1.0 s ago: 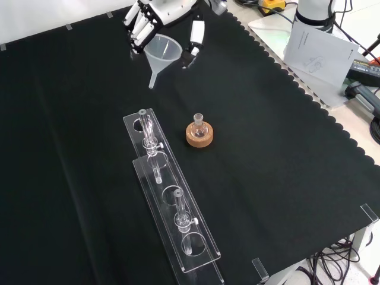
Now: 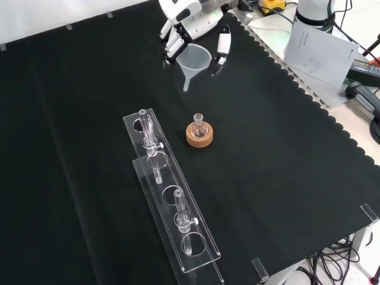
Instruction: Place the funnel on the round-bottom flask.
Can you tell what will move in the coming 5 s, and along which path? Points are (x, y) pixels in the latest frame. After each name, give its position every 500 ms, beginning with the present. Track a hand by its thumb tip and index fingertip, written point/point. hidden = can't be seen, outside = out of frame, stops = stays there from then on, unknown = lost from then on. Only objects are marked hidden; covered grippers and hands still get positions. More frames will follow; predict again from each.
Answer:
translucent plastic funnel: (193, 63) (198, 74) (194, 70) (200, 80) (206, 90) (204, 91) (203, 91) (201, 91) (202, 93) (201, 96) (201, 100)
white five-fingered robot hand: (213, 72)/(169, 62) (217, 81)/(175, 75) (214, 78)/(171, 71) (220, 88)/(177, 83) (226, 97)/(183, 94) (224, 99)/(181, 96) (223, 100)/(180, 96) (220, 98)/(179, 95) (220, 100)/(179, 97) (220, 104)/(179, 101) (219, 108)/(179, 105)

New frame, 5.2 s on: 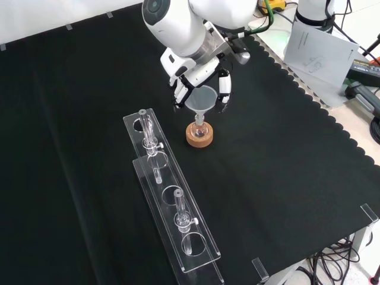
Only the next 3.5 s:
robot's hand: (201, 107) (199, 104) (201, 106) (201, 108) (202, 110) (201, 113) (199, 117) (195, 109)

